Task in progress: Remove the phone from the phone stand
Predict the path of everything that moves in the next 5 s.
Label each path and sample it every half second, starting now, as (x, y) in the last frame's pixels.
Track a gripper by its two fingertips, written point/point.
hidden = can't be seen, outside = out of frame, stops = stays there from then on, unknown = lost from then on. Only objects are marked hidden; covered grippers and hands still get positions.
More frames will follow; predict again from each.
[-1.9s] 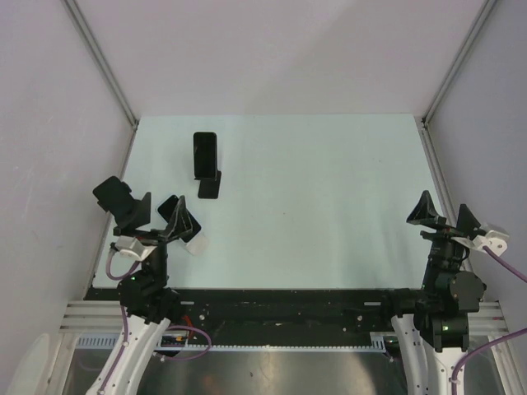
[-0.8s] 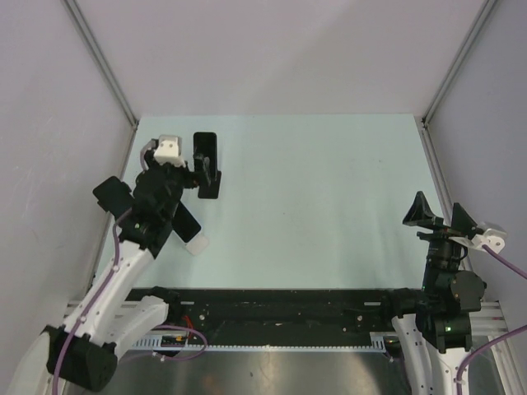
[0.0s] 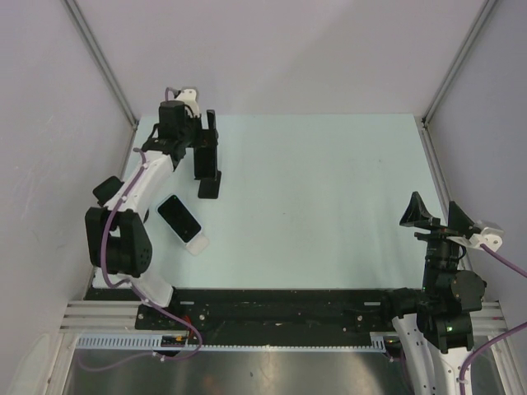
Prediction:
black phone: (205, 155) (205, 155) (205, 155) (205, 155) (205, 155) (203, 150) (230, 159) (255, 172) (262, 175) (267, 178) (308, 171)
robot's left gripper: (189, 134)/(216, 134) (190, 137)/(217, 138) (193, 141)/(219, 142) (196, 141)/(217, 142) (196, 142)/(216, 142) (190, 136)/(212, 136) (213, 141)/(234, 140) (246, 160)/(265, 158) (250, 161)/(268, 157) (235, 164)/(257, 159) (174, 164)/(204, 159)
robot's right gripper: (416, 191)/(452, 200) (416, 191)/(452, 200) (416, 191)/(452, 200) (416, 191)/(452, 200) (416, 191)/(452, 200) (382, 187)/(416, 183) (320, 191)/(341, 179) (262, 207)/(281, 192) (260, 196)/(269, 189) (268, 193)/(270, 192) (317, 180)/(319, 180)

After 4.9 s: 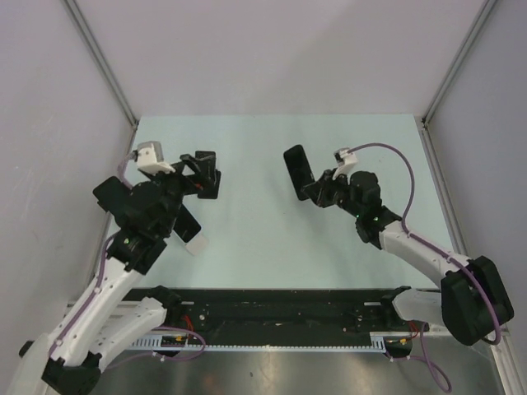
black phone: (300, 172) (357, 163) (383, 159) (386, 163) (385, 165) (382, 164) (390, 163) (396, 162) stops
robot's left gripper: (184, 161)/(213, 156) (157, 176)/(188, 176) (159, 177)/(192, 179) (159, 178)/(192, 180) (158, 178)/(191, 180) (158, 178)/(191, 180) (158, 178)/(191, 180) (160, 177)/(193, 180) stops
robot's right gripper: (304, 186)/(306, 186) (369, 165)/(371, 166) (386, 168)/(388, 169) (386, 169)/(399, 176) (384, 168)/(406, 175) (370, 168)/(392, 170) (379, 169)/(399, 169) (389, 170)/(407, 165) (389, 172)/(411, 165) (395, 153)/(421, 149) (406, 158)/(427, 166)

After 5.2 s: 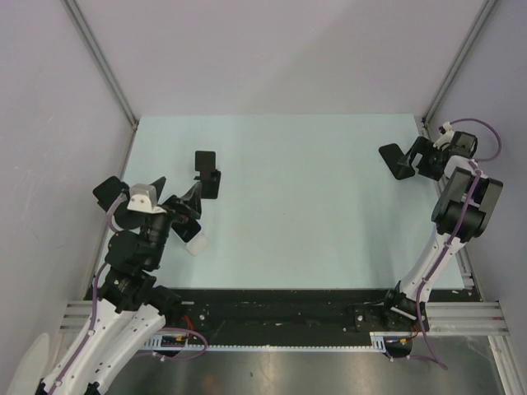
robot's left gripper: (166, 177)/(199, 181) (167, 177)/(200, 181) (168, 177)/(201, 182) (168, 177)/(201, 182) (168, 177)/(201, 182) (171, 178)/(204, 180) (161, 198)/(192, 193) (160, 202)/(190, 193) (150, 204)/(178, 189) (149, 210)/(176, 193) (154, 211)/(179, 196)
robot's right gripper: (400, 162)/(420, 171) (397, 163)/(415, 172) (396, 164)/(413, 173) (392, 165)/(410, 174) (396, 163)/(416, 174) (340, 148)/(364, 148) (312, 196)/(333, 188) (314, 203)/(334, 193) stops

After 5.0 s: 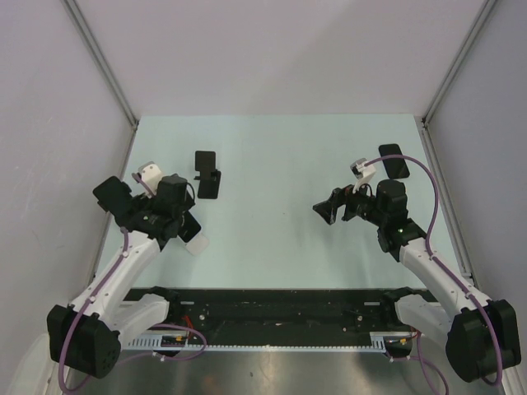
phone in light blue case: (179, 218) (179, 218) (183, 205) (209, 204) (221, 209) (224, 212) (248, 203) (325, 174) (358, 163) stops
robot's left gripper: (155, 211)/(179, 196) (156, 211)/(177, 197) (160, 201)/(181, 188) (186, 195)/(206, 185) (202, 198)/(222, 189) (203, 198)/(221, 190) (170, 187)/(196, 178) (169, 202)/(199, 200) stops
robot's right gripper: (314, 206)/(334, 195) (313, 207)/(332, 196) (299, 213)/(315, 198) (256, 232)/(265, 210) (231, 224)/(237, 205) (231, 221)/(231, 220) (254, 215)/(256, 214) (339, 184)/(341, 184) (361, 171)/(363, 172) (358, 170)/(370, 174) (358, 172)/(379, 176)

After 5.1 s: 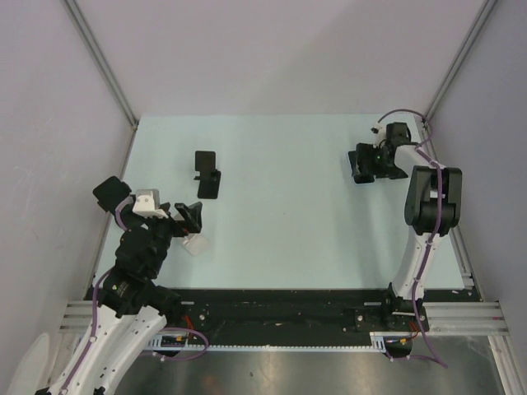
phone in light blue case: (361, 167) (357, 166) (362, 166) (371, 166) stops
robot's left gripper: (170, 203)/(199, 202) (170, 203)/(200, 202) (170, 203)/(200, 202) (172, 202)/(202, 202) (173, 202)/(202, 202) (173, 202)/(203, 202) (173, 202)/(202, 202) (152, 206)/(180, 197) (160, 214)/(189, 203) (163, 217)/(190, 204) (161, 225)/(186, 209)
robot's right gripper: (354, 174)/(377, 176) (346, 177)/(371, 175) (357, 178)/(377, 175) (367, 178)/(386, 173) (366, 178)/(385, 172) (365, 176)/(385, 170) (362, 163)/(387, 158) (371, 138)/(396, 142) (360, 173)/(388, 175) (353, 183)/(381, 183) (350, 182)/(378, 181)

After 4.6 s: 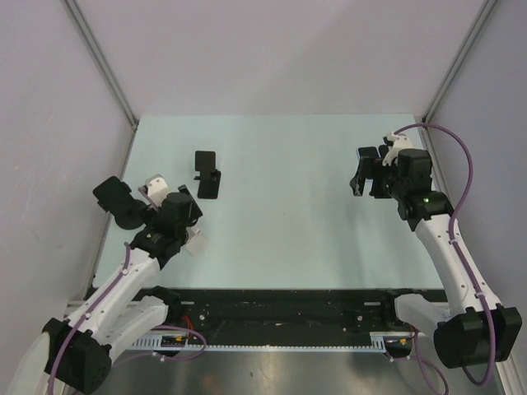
white phone stand: (189, 235) (189, 235) (189, 235) (215, 197) (235, 181) (240, 176) (236, 177) stops
robot's left gripper: (162, 218)/(188, 204) (161, 226)/(185, 210) (170, 224)/(188, 212) (204, 179)/(224, 176) (234, 160)/(252, 166) (236, 156)/(253, 160) (230, 160)/(247, 164) (229, 162)/(246, 166) (226, 162)/(247, 166) (225, 157)/(250, 161) (188, 130)/(217, 127)
robot's right gripper: (352, 182)/(380, 182) (349, 182)/(378, 181) (347, 183)/(375, 181) (341, 186)/(369, 182) (335, 192)/(363, 184) (330, 195)/(358, 186) stops

